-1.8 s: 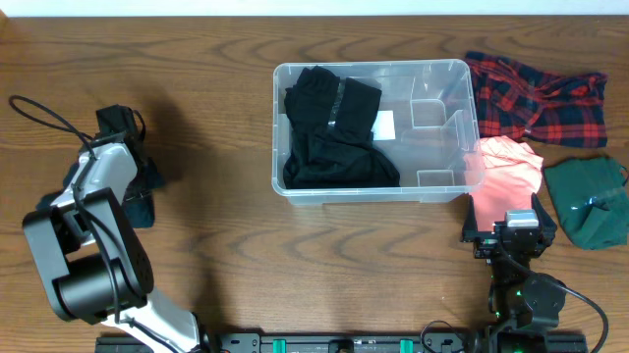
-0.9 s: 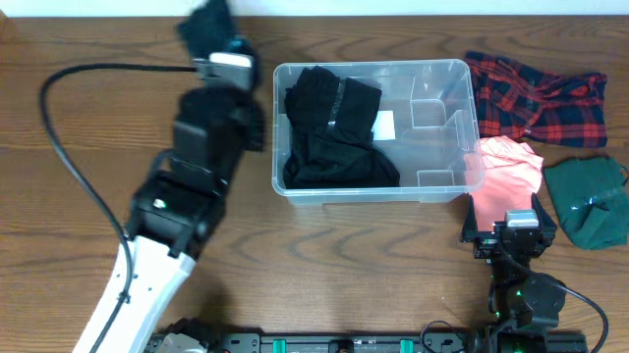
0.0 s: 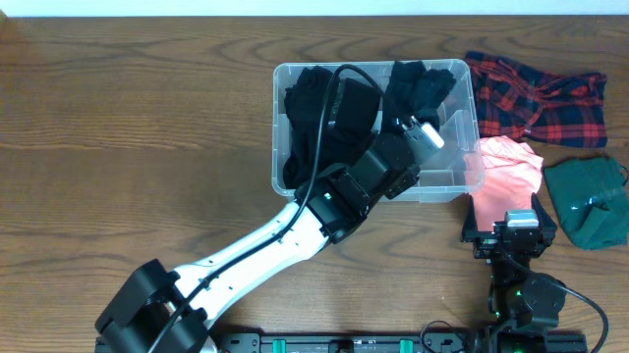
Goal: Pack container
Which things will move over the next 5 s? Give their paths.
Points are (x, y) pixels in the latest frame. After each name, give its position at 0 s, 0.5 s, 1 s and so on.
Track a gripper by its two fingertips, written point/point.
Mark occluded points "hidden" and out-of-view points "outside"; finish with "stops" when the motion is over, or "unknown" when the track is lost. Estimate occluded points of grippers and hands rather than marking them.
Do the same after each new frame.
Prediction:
dark navy folded garment: (416, 101) (414, 117) (413, 133) (412, 143) stops
robot's left gripper: (403, 140)/(405, 142) (399, 134)/(416, 150) (385, 116)/(420, 146) (213, 66)/(267, 74) (97, 112)/(154, 108) stops
robot's right gripper: (472, 196)/(531, 196) (472, 196)/(531, 196) (472, 196)/(531, 196) (472, 196)/(531, 196) (472, 196)/(531, 195) (476, 191)/(538, 190) (511, 173)/(573, 188) (516, 175)/(565, 197) (516, 184)/(564, 204) (500, 188)/(542, 203) (511, 192)/(516, 195)

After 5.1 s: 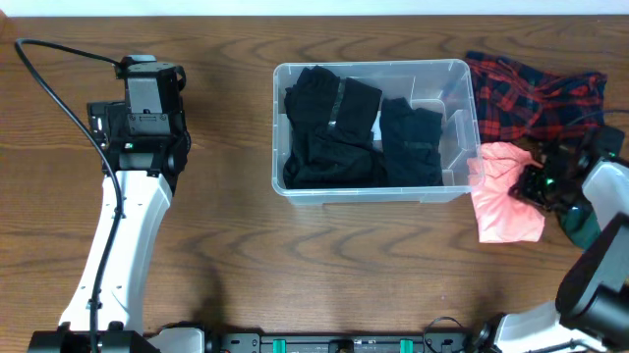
pink garment: (507, 192) (530, 119) (449, 99) (424, 116) (416, 135) stops
robot's right gripper: (515, 192)/(520, 194) (535, 119)/(541, 120) (449, 92)/(455, 93) (426, 113)/(432, 115) (414, 117)/(445, 126) (454, 117)/(495, 126) (611, 170)/outside outside (604, 204)/(623, 249) (595, 209)/(607, 237) (598, 215)/(599, 218)

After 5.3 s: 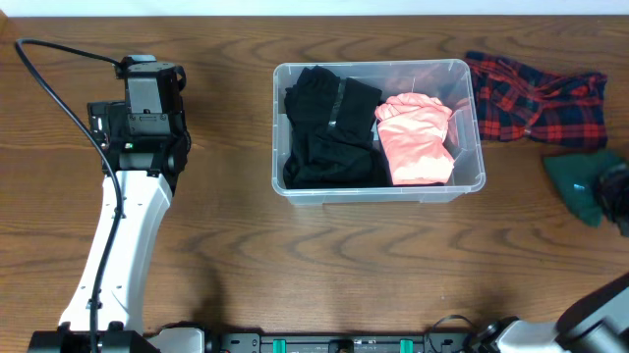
green folded garment: (588, 186) (509, 96) (425, 108) (379, 138) (381, 151) (382, 153) (382, 153) (382, 153) (386, 154) stops
robot's right gripper: (605, 190)/(606, 193) (529, 94)/(532, 96) (405, 110)/(408, 109) (392, 146)/(395, 145) (388, 153)/(399, 148) (393, 149)/(431, 137) (399, 121)/(440, 107) (386, 122)/(386, 122) (373, 136)/(373, 136) (379, 137)/(379, 137) (393, 119)/(403, 113)

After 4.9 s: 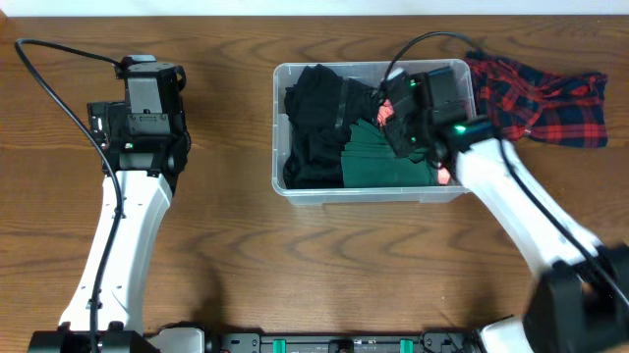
robot's right gripper: (388, 121)/(396, 116) (412, 150)/(412, 150) (428, 162)/(428, 162) (434, 154)/(434, 154) (420, 106)/(420, 106) (358, 134)/(359, 134) (344, 154)/(345, 153) (461, 75)/(474, 73) (605, 77)/outside (613, 86)/outside (594, 88)/outside

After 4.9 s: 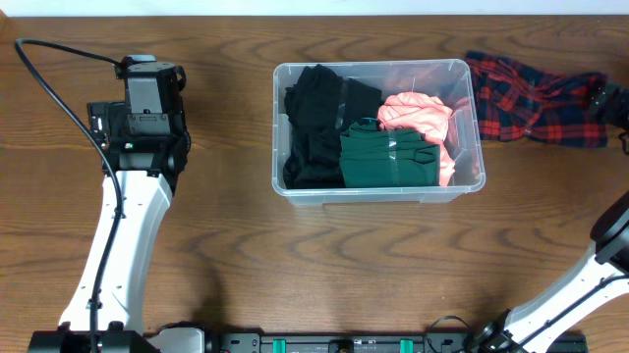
red plaid garment: (535, 102) (535, 102) (526, 109) (526, 112) (526, 112) (525, 112) (521, 111) (517, 109) (520, 94) (534, 57) (476, 29)
robot's right gripper: (599, 87)/outside (573, 100)/(609, 113) (552, 115)/(570, 133) (558, 127)/(589, 147) (564, 127)/(599, 146) (550, 119)/(577, 140) (539, 116)/(553, 135) (534, 132)/(536, 135) (547, 127)/(548, 129) (576, 60)/(578, 61) (514, 12)/(516, 10)

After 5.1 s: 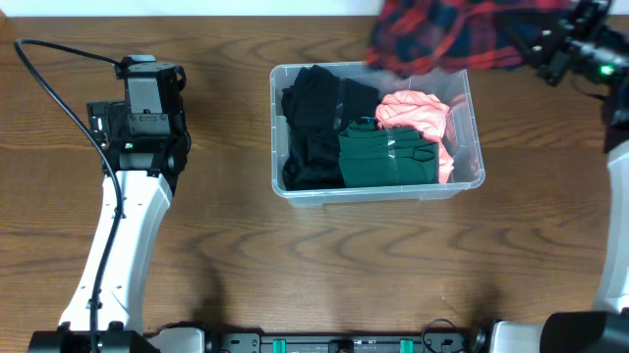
red plaid garment: (457, 24) (369, 56) (343, 65) (332, 69) (324, 90) (333, 106) (348, 114) (363, 117) stops
robot's right gripper: (491, 17)/(493, 14) (389, 58)/(390, 55) (364, 63)/(366, 61) (350, 64)/(352, 62) (342, 87)/(344, 86) (365, 109)/(368, 108) (385, 120)/(389, 119) (407, 125)/(411, 124) (401, 123)/(438, 112) (412, 87)/(454, 73) (362, 81)/(362, 81)

